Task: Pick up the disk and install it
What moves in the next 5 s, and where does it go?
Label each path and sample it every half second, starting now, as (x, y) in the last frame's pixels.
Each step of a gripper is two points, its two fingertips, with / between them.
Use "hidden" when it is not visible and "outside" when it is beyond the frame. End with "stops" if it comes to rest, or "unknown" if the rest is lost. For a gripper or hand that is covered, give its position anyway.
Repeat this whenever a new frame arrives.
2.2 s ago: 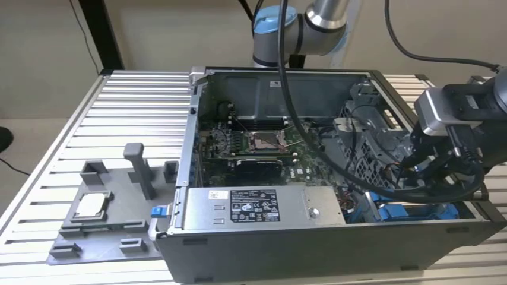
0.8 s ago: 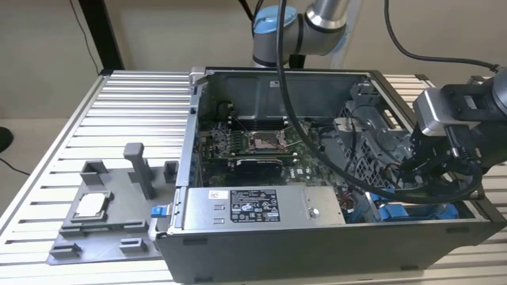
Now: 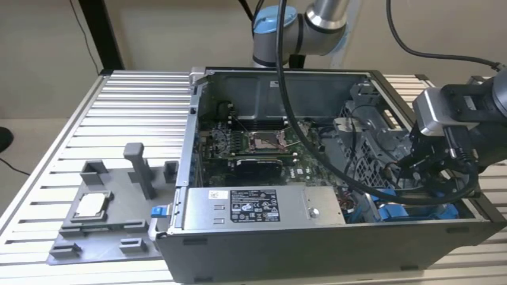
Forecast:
gripper: (408, 138)/(422, 192) (409, 167)/(409, 167) (409, 167)/(409, 167) (408, 169)/(408, 169) (411, 174)/(411, 174) (412, 177)/(412, 177) (412, 179)/(412, 179) (412, 182)/(412, 182) (410, 180)/(410, 180) stops

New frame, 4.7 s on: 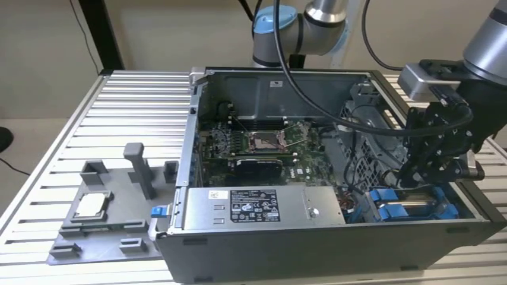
black SATA cable: (391, 172) (390, 172) (390, 172) (392, 172) (394, 171) (397, 170) (399, 169) (402, 166) (405, 164) stops
gripper: (409, 178)/(409, 178) (409, 178)/(409, 178) (404, 178)/(404, 178) (410, 178)/(410, 178) (412, 178)/(412, 178) (414, 178)/(414, 178) (420, 178)/(420, 178) (421, 179)/(421, 179) stops

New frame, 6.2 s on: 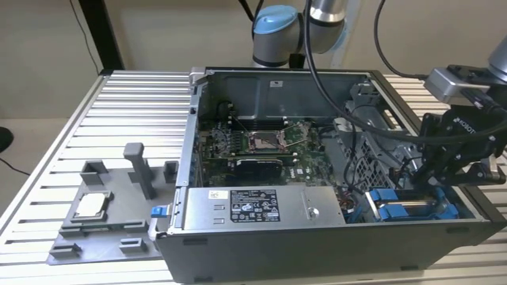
gripper: (422, 183)/(422, 183) (422, 183)/(422, 183) (422, 183)/(422, 183) (422, 183)/(422, 183) (422, 183)/(422, 183) (421, 184)/(421, 184) (420, 185)/(420, 185) (419, 187)/(419, 187) (418, 187)/(418, 187) (418, 187)/(418, 187) (410, 162)/(439, 205)

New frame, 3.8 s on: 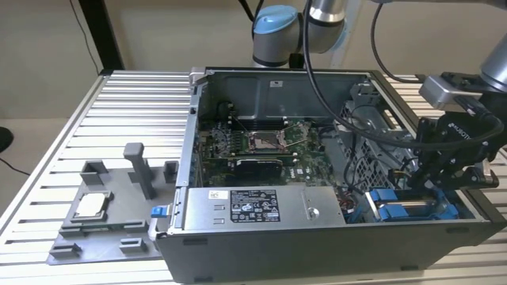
black SATA cable: (408, 162) (408, 162) (409, 162) (410, 161) (414, 159) (415, 159) (415, 159) (415, 159) (417, 159) (419, 158) (421, 158)
gripper: (418, 187)/(418, 187) (418, 187)/(418, 187) (418, 187)/(418, 187) (412, 159)/(442, 203) (420, 148)/(453, 192) (420, 148)/(453, 192) (420, 148)/(453, 192) (420, 148)/(453, 192) (420, 147)/(454, 191) (427, 148)/(461, 192) (433, 149)/(467, 196)

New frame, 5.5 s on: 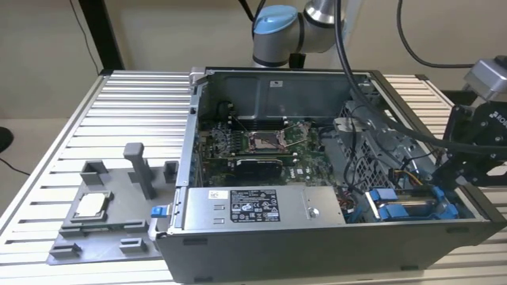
gripper: (436, 151)/(470, 199) (433, 143)/(462, 192) (433, 141)/(460, 191) (435, 143)/(459, 193) (435, 145)/(457, 195) (436, 150)/(455, 191) (439, 173)/(439, 173) (436, 146)/(458, 196) stops

